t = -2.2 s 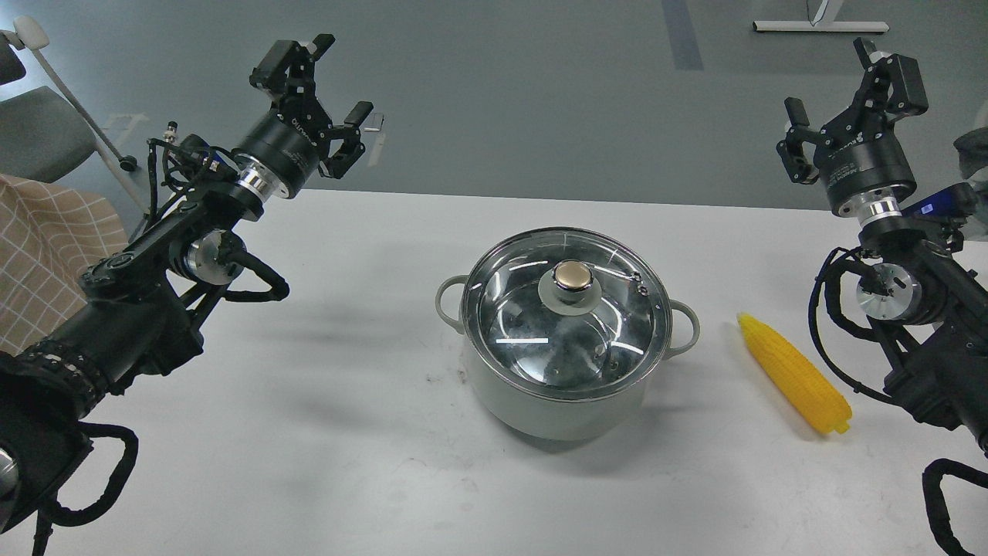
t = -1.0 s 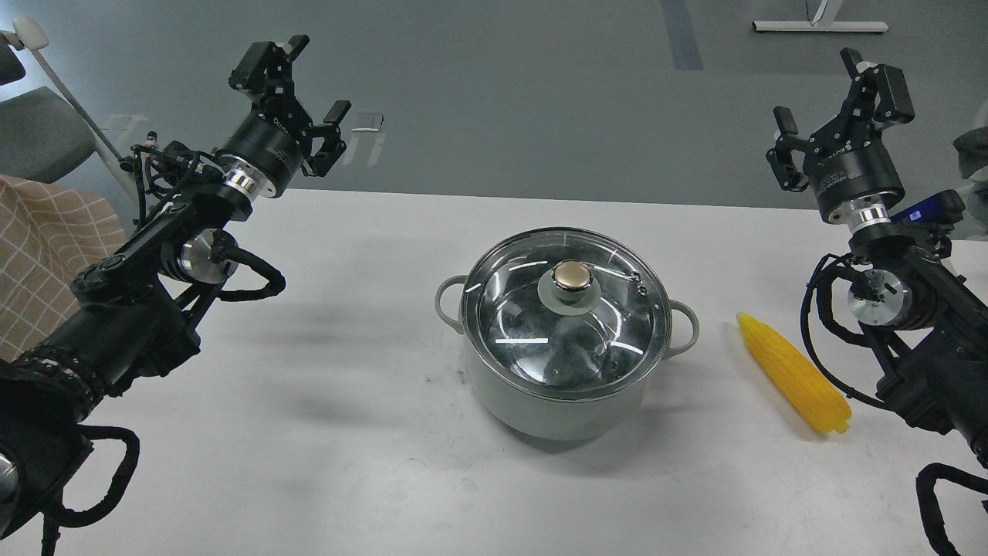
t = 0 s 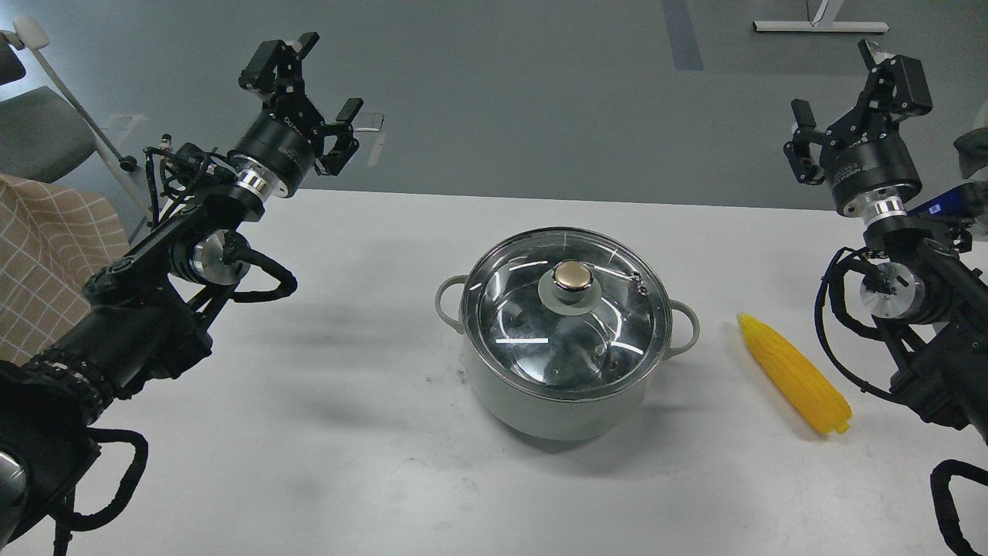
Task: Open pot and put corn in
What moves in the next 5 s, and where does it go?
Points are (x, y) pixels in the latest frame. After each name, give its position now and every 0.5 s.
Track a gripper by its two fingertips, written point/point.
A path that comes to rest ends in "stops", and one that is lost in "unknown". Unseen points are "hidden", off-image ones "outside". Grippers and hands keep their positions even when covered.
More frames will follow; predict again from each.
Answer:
glass lid with brass knob: (567, 310) (567, 310) (567, 310) (567, 310) (567, 310) (567, 310) (567, 310) (567, 310) (568, 289) (493, 239) (388, 237)
robot's left gripper: (309, 37)/(354, 96) (325, 42)/(369, 101) outside (528, 10)/outside (589, 268)/(562, 197) (613, 298)/(583, 236) (599, 294)/(575, 250) (601, 285)/(588, 263) (610, 272)/(598, 249) (548, 205)/(536, 179) (384, 182)/(369, 161)
robot's right gripper: (871, 44)/(804, 98) outside/(867, 64) (916, 22)/(849, 84) (912, 36)/(847, 97) (895, 56)/(833, 114) (885, 66)/(825, 123) (883, 68)/(824, 125) stops

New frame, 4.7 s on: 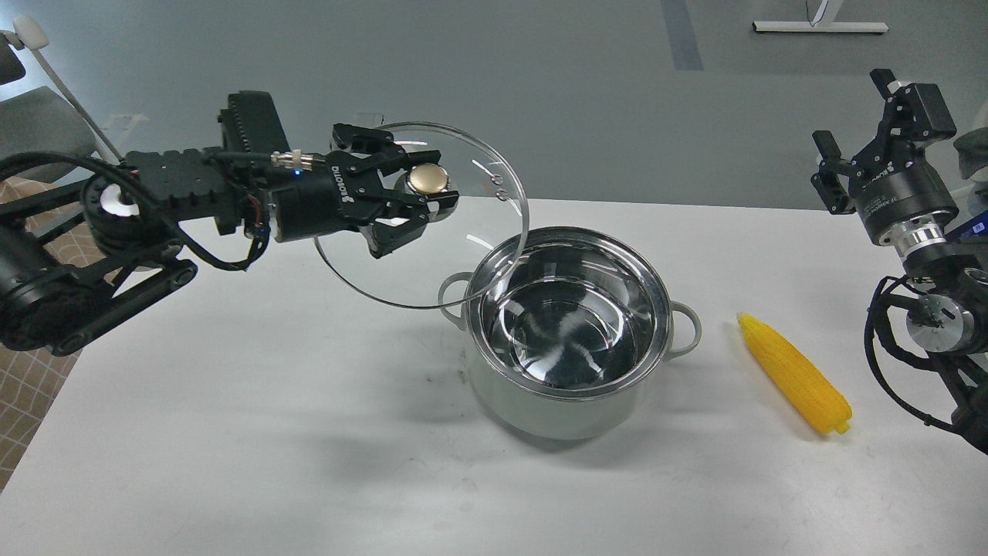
glass lid with brass knob: (421, 215) (357, 258) (293, 300) (250, 340) (252, 342) stops
robot's left gripper: (454, 190)/(442, 165) (354, 214)/(338, 196) (274, 245)/(255, 231) (264, 304)/(245, 293) (276, 317)/(243, 299) (279, 309)/(233, 284) (262, 69)/(215, 68) (332, 16)/(305, 42) (377, 16)/(350, 41) stops
robot's right gripper: (882, 73)/(823, 129) (880, 80)/(822, 135) (878, 86)/(821, 141) (877, 88)/(820, 143) (874, 89)/(818, 144) (876, 88)/(819, 143) (890, 65)/(840, 125) (819, 130)/(841, 163) (806, 323)/(855, 307) (780, 363)/(826, 343) (782, 369)/(791, 365)

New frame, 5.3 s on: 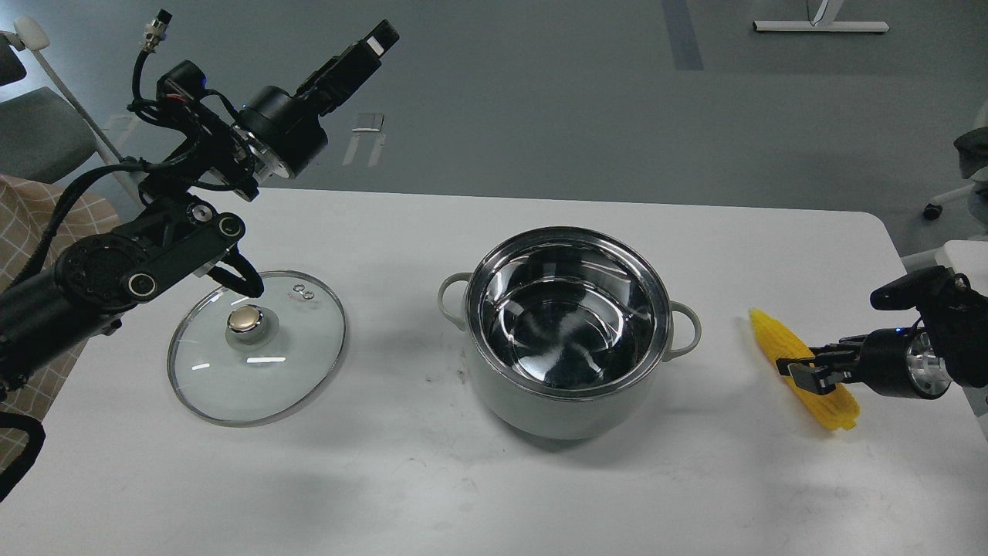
yellow corn cob: (804, 371) (816, 283) (668, 183) (579, 240) (561, 291) (558, 315) (560, 325) (561, 332) stops
robot's left gripper: (388, 24)/(361, 48) (390, 26)/(363, 50) (392, 23)/(365, 47) (391, 23)/(365, 47) (389, 25)/(362, 49) (387, 27)/(360, 50) (386, 26)/(359, 50) (386, 26)/(359, 50) (386, 22)/(360, 48) (341, 5)/(347, 61) (328, 34)/(360, 95)
robot's right gripper: (794, 366)/(794, 366) (808, 272)/(808, 272) (662, 146)/(662, 146) (564, 254)/(564, 254) (552, 304)/(553, 303) (553, 324)/(556, 319) (546, 339)/(568, 298) (536, 317)/(565, 270) (565, 58)/(617, 42) outside (822, 24)/(775, 85)

